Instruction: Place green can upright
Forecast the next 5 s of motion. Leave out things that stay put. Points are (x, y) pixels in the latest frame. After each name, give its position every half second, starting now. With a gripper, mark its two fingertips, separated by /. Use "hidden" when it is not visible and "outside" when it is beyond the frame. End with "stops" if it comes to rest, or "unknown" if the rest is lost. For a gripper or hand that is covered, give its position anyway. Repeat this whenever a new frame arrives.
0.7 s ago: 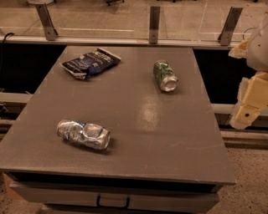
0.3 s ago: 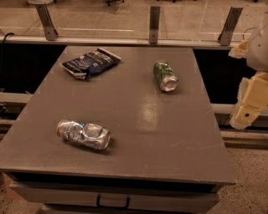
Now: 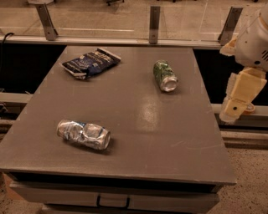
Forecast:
green can: (165, 76) (165, 76) (165, 76) (165, 76) (165, 76) (167, 75) (172, 75) (171, 66) (169, 59) (166, 55) (165, 57)
robot gripper: (226, 120)/(221, 51) (191, 98)/(199, 46) (165, 84)/(182, 43) (149, 77)/(173, 44) (148, 77)/(178, 50) (152, 78)/(181, 60) (159, 79)/(175, 68) (157, 70)/(170, 60) (155, 62)/(165, 51) (154, 58)/(162, 46) (155, 61)/(162, 46)

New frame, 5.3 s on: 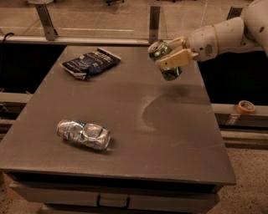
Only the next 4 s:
green can: (165, 60) (166, 65) (168, 68) (172, 71) (178, 74) (180, 76) (183, 78) stops
robot gripper: (157, 64)/(163, 48) (161, 68)/(166, 52) (163, 71)/(168, 56) (168, 73)/(173, 59) (174, 76)/(178, 62) (179, 82)/(183, 63) (188, 92)/(188, 63) (208, 84)/(207, 49) (227, 76)/(227, 35)

